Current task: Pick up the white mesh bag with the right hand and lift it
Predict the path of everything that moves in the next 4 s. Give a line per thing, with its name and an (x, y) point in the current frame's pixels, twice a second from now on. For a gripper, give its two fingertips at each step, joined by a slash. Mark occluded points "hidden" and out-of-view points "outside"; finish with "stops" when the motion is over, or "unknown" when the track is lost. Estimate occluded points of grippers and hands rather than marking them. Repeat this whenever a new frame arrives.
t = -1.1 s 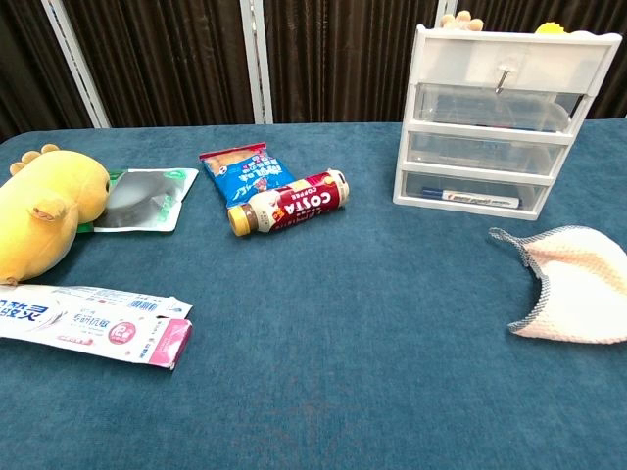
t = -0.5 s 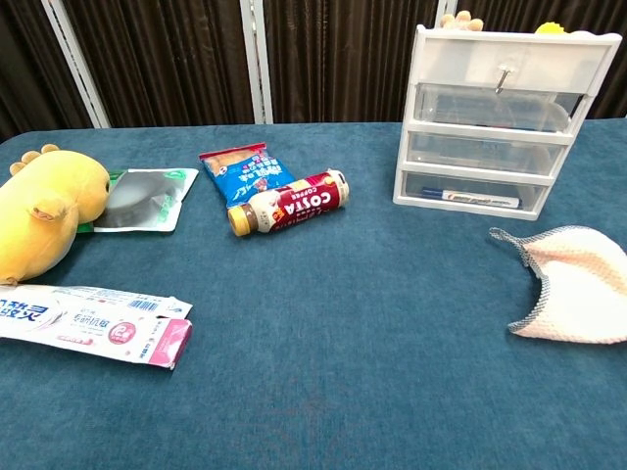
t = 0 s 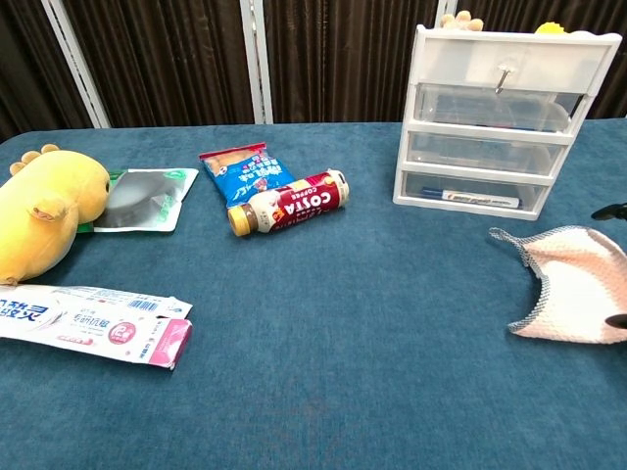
pinkish-white mesh cloth bag: (584, 285) (578, 295) (576, 280) (568, 177) (566, 123) (562, 127) (556, 130) (555, 149) (557, 156)
black robot gripper: (592, 216)/(605, 320) (566, 249)/(574, 321) (559, 247)/(561, 269) (560, 134)/(556, 156) (567, 77)/(563, 97) (560, 84)/(555, 103) (553, 88)/(547, 106) (550, 107)/(545, 126) (551, 116)/(546, 134)

